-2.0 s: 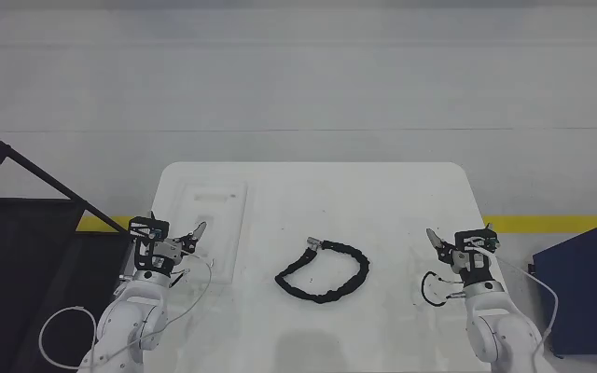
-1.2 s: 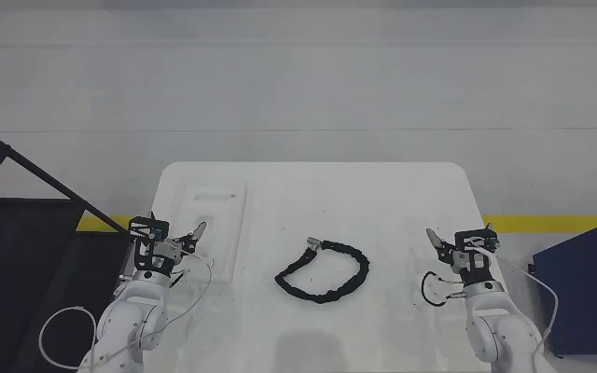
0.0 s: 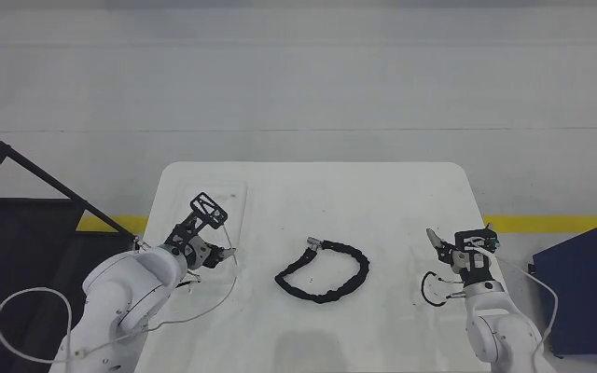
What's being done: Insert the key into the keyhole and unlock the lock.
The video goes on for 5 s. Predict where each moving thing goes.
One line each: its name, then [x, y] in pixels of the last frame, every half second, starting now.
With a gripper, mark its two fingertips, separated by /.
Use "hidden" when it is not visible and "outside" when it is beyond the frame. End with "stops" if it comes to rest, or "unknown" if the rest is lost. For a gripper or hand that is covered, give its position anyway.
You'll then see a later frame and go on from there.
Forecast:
robot's left gripper: [193, 214]/[237, 254] [185, 237]/[234, 266] [199, 247]/[245, 279] [199, 247]/[245, 279] [199, 247]/[245, 279] [199, 248]/[245, 279] [182, 264]/[231, 288] [187, 258]/[236, 281] [186, 258]/[236, 281] [182, 261]/[233, 278] [191, 265]/[228, 276]

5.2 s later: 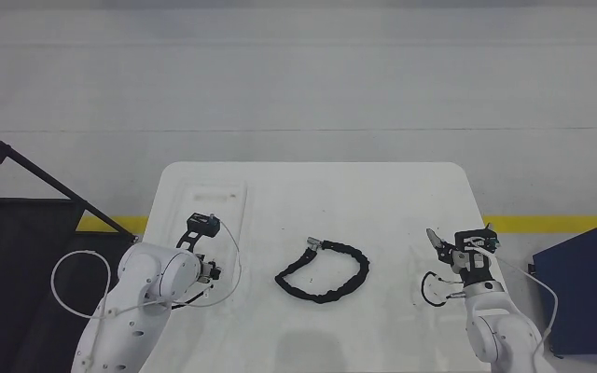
key with black head: hidden hidden hidden [188, 255] [188, 270] [198, 272] [208, 274] [221, 273] [245, 262] [271, 247] [290, 234]
robot's left gripper: [200, 265]/[224, 273] [206, 261]/[225, 267] [209, 262]/[210, 262] [196, 260]/[197, 260] [197, 269]/[197, 269] [221, 278]/[221, 278] [224, 273]/[224, 273] [224, 273]/[224, 273] [235, 263]/[235, 263] [288, 248]/[288, 249] [300, 232]/[300, 232]
robot's right gripper: [425, 230]/[485, 223] [425, 230]/[485, 223] [425, 230]/[485, 223] [425, 230]/[485, 223] [425, 230]/[485, 223] [425, 230]/[485, 223] [425, 230]/[485, 223] [377, 213]/[434, 185] [322, 240]/[361, 196] [322, 240]/[361, 196] [335, 225]/[366, 193]

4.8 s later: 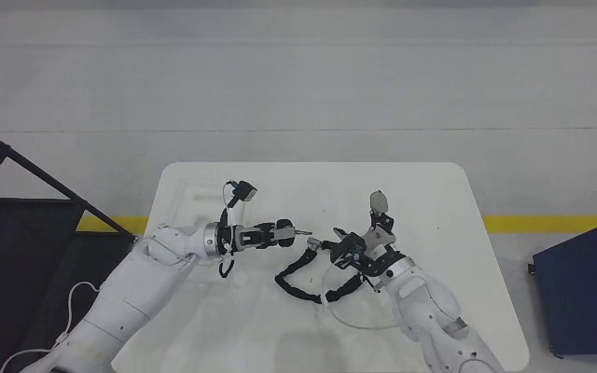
robot's left gripper: [297, 232]/[297, 232] [302, 232]/[302, 232] [301, 241]/[302, 241] [299, 232]/[299, 233] [295, 227]/[295, 228] [294, 226]/[294, 226] [296, 229]/[296, 229] [296, 230]/[296, 230] [297, 231]/[297, 231] [294, 236]/[294, 237] [294, 244]/[294, 244]
robot's right gripper: [334, 230]/[374, 190] [330, 226]/[340, 211] [334, 219]/[328, 210] [319, 216]/[301, 218] [316, 226]/[302, 229] [310, 256]/[302, 247] [298, 242]/[293, 241] [303, 238]/[299, 237] [302, 237]/[302, 237] [301, 241]/[301, 241] [302, 242]/[302, 242]

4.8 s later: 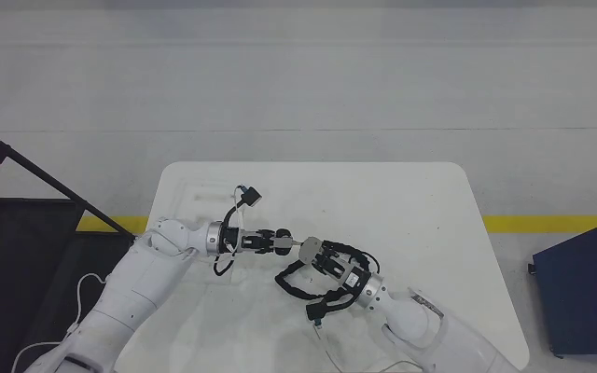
key with black head: [285, 242] [285, 243] [273, 243] [248, 247] [224, 248] [219, 244] [224, 241] [229, 237] stops
robot's left gripper: [295, 243]/[295, 243] [293, 244]/[293, 244] [287, 241]/[287, 242] [257, 250]/[257, 250] [221, 244]/[221, 244] [241, 236]/[241, 236] stops
robot's right gripper: [301, 243]/[301, 243] [303, 240]/[303, 240] [319, 236]/[313, 234] [321, 245]/[364, 203] [319, 244]/[359, 204] [274, 256]/[291, 198] [273, 253]/[293, 195] [295, 226]/[325, 180] [298, 253]/[325, 208] [330, 270]/[339, 223] [326, 255]/[329, 229]

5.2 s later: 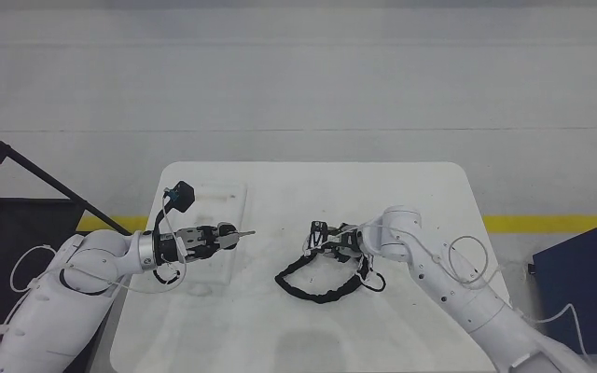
black chain lock: [324, 270] [324, 270] [324, 270] [323, 269] [320, 247] [320, 224] [316, 221] [310, 234] [306, 249] [308, 273] [308, 279]
robot's right gripper: [326, 257]/[329, 230] [326, 257]/[330, 233] [328, 255]/[331, 234] [329, 238]/[329, 238] [320, 209]/[320, 208] [327, 196]/[327, 195] [324, 204]/[325, 203] [324, 205]/[324, 204] [311, 225]/[312, 224] [309, 258]/[309, 257] [309, 255]/[310, 254]

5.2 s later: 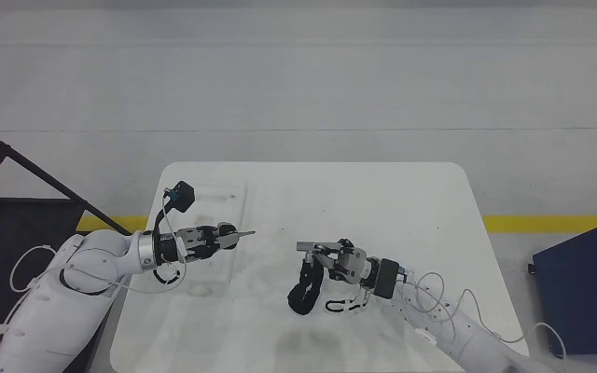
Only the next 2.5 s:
key with black head: [230, 236] [236, 237] [241, 238] [246, 240] [252, 245] [258, 250]
robot's left gripper: [241, 236]/[241, 236] [241, 236]/[241, 236] [241, 236]/[241, 236] [258, 245]/[258, 245] [260, 244]/[261, 244] [268, 247]/[269, 248]

